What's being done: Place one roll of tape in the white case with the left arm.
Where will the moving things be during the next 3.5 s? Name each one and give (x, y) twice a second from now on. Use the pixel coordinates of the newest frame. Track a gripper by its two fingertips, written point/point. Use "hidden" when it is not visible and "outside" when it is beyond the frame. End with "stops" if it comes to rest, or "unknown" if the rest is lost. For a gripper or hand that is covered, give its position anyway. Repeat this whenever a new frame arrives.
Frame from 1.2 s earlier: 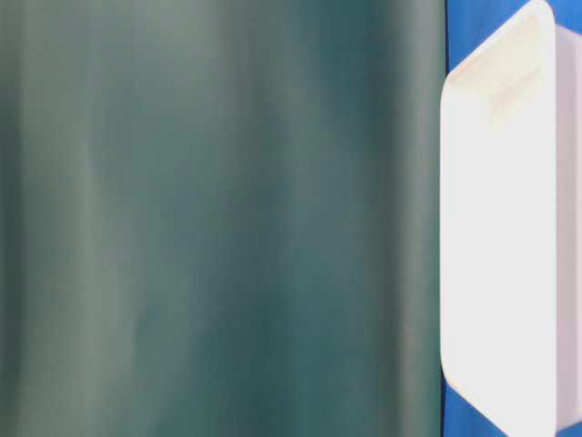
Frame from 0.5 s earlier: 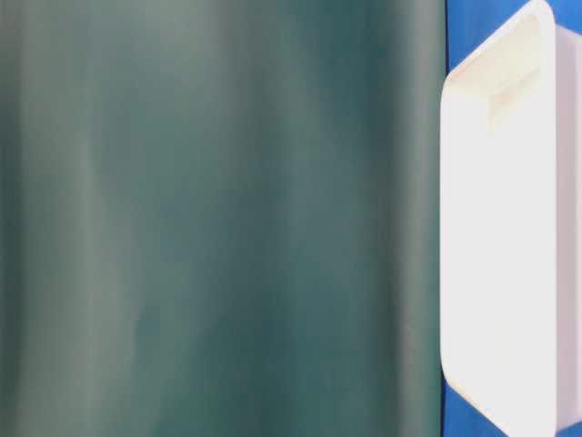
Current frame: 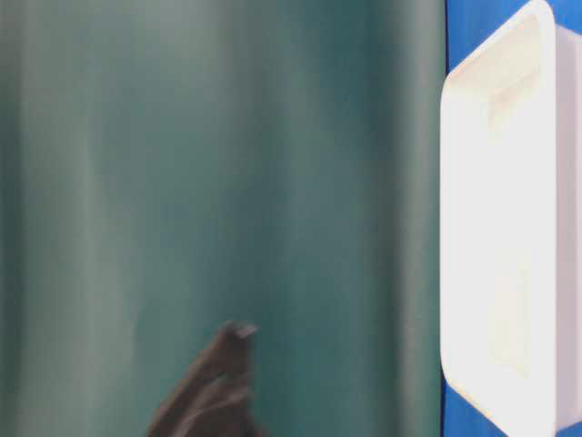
black robot gripper: (229, 325)/(251, 330) (505, 237)/(572, 263) outside outside outside outside outside (529, 244)/(544, 245)

